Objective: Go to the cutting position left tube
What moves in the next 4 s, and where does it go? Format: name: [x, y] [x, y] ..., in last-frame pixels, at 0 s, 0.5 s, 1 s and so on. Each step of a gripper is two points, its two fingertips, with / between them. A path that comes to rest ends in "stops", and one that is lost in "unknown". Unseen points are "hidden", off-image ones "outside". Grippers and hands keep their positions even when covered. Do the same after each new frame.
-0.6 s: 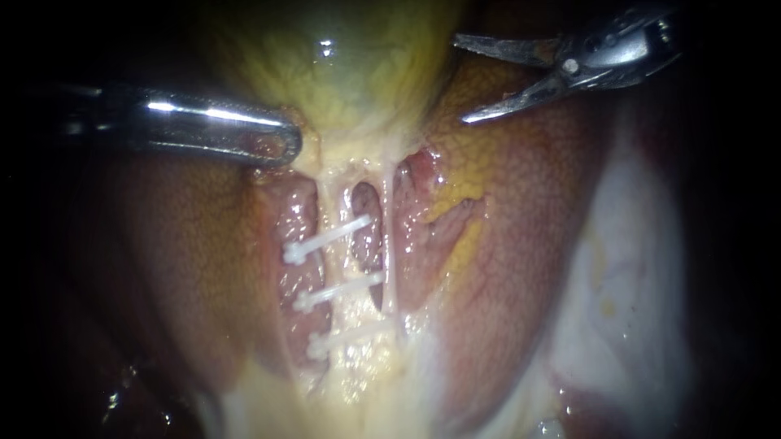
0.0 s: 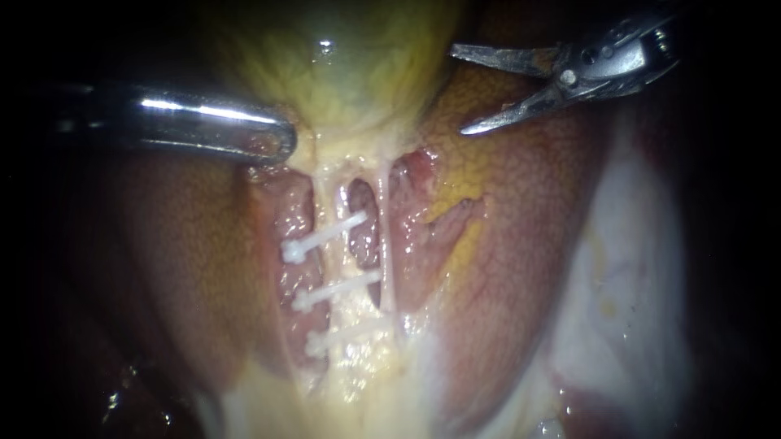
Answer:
green gallbladder: [332, 63] [326, 56] [320, 49] [315, 44] stops
pale duct with three white clips: [340, 262] [329, 251] [317, 240] [307, 232] [307, 232] [306, 232] [303, 235] [300, 238] [297, 241]
thin pink tube: [386, 239] [373, 227] [360, 215] [350, 206] [350, 206] [341, 208] [338, 210] [341, 213] [344, 216]
left gripper: [295, 134]/[292, 150] [277, 118]/[272, 134] [258, 102]/[253, 119] [243, 89]/[238, 106] stops
right gripper: [451, 50]/[461, 132] [431, 72]/[441, 154] [411, 94]/[421, 177] [386, 126]/[398, 209] [353, 183]/[369, 265] [323, 202]/[339, 277] [290, 209]/[311, 279] [258, 223]/[287, 289] [225, 237]/[263, 300]

